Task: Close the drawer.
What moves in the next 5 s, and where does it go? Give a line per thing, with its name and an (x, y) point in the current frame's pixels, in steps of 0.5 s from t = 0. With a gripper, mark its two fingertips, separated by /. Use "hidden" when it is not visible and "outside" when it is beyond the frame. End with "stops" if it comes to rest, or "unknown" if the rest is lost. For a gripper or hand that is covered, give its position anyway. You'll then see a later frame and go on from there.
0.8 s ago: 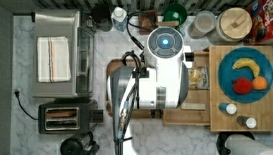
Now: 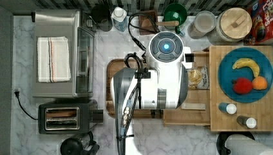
wooden drawer with black handle: (186, 88) (186, 88) (186, 88) (186, 88) (186, 88) (186, 88) (188, 88) (195, 88) (205, 88) (215, 88) (226, 88)
gripper: (162, 72)/(155, 66) (162, 80)/(143, 72) (148, 83)/(135, 80) (134, 81)/(130, 81) (131, 85)/(128, 85) (138, 93)/(135, 93) (151, 91)/(148, 92) (158, 89)/(155, 90) (165, 88)/(162, 89) (178, 87)/(175, 88) (197, 88)/(194, 88)

